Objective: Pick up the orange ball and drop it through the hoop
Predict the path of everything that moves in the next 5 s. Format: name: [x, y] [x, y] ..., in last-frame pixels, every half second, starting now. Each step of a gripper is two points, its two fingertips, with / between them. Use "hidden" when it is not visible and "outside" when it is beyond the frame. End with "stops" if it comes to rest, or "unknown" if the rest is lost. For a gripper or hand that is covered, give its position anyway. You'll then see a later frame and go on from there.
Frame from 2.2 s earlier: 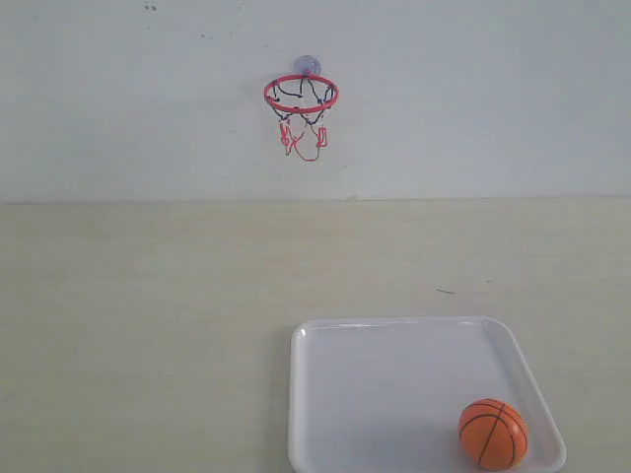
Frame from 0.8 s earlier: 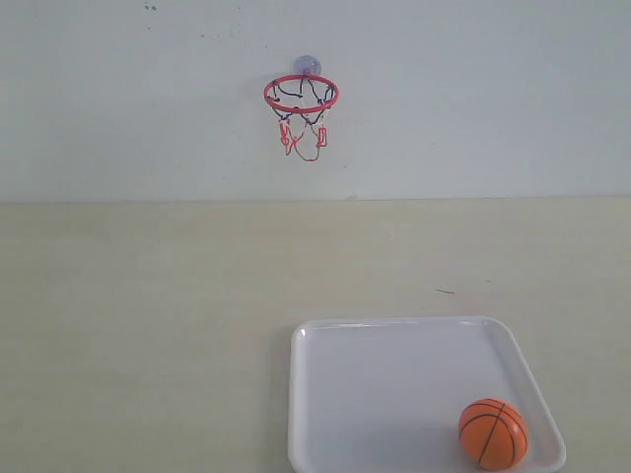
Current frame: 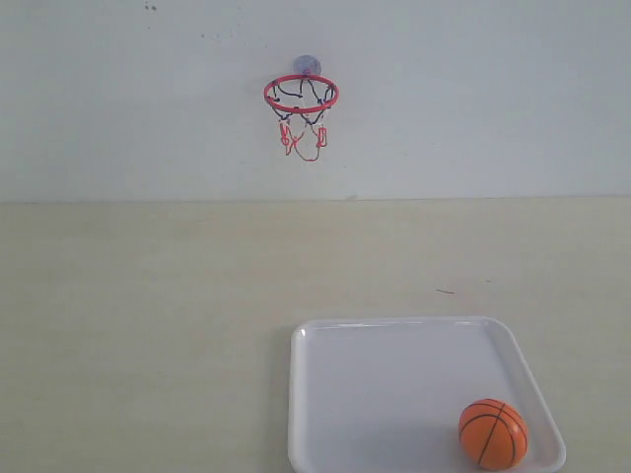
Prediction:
robot's right gripper: outside outside outside [569, 178]/[569, 178] [487, 286]/[487, 286] [502, 390]/[548, 352] [484, 390]/[537, 363] [460, 419]/[544, 384] [455, 449]/[533, 413] [442, 441]/[519, 407] [446, 443]/[525, 409]

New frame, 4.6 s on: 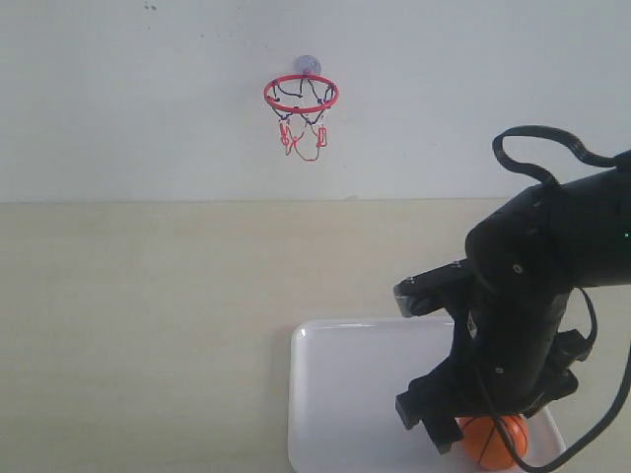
small orange basketball: [493, 435] [493, 435] [491, 436] [503, 409] [473, 360] [408, 307] [408, 214] [426, 111] [365, 97] [374, 70] [353, 49]
robot's right gripper: [441, 441]/[520, 407] [447, 443]/[525, 409] [466, 452]/[521, 431] [484, 440]/[539, 416] [458, 372]/[499, 336] [387, 327]/[423, 294] [313, 238]/[353, 215] [401, 124]/[443, 118] [347, 80]/[379, 88] [372, 69]/[404, 82] [332, 52]/[358, 70]

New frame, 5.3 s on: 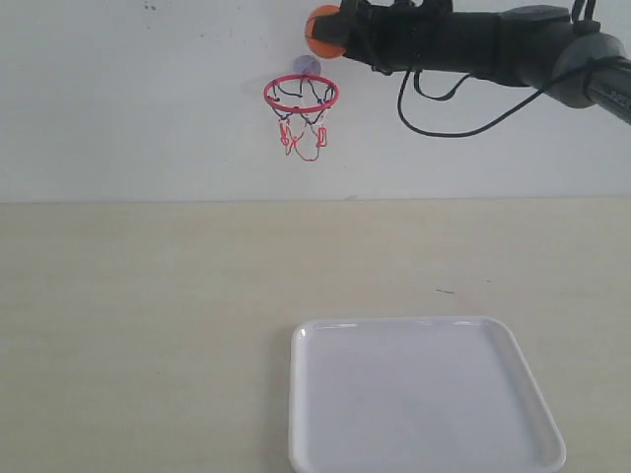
small orange basketball: [328, 32] [322, 50] [303, 55] [307, 48] [307, 44] [306, 56] [286, 136] [203, 193] [130, 210] [68, 205] [33, 219]
robot's right gripper: [316, 29]/[342, 46] [307, 51]/[336, 60] [289, 64]/[319, 66] [293, 54]/[324, 55] [291, 54]/[322, 55] [291, 64]/[322, 63] [296, 61]/[335, 65] [335, 33]/[335, 33] [419, 38]/[420, 38] [493, 117]/[493, 117] [507, 408]/[507, 408]

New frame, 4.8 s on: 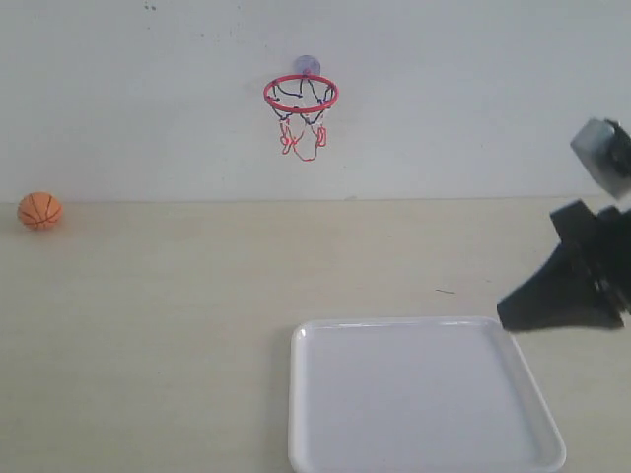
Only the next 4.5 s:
small orange basketball: [39, 211] [26, 233] [17, 252] [32, 247] [50, 240] [63, 234] [68, 230] [67, 231] [58, 237] [58, 237]
robot's right gripper: [502, 325]/[502, 325] [508, 444]/[508, 444] [555, 316]/[555, 316] outside outside outside outside outside outside outside

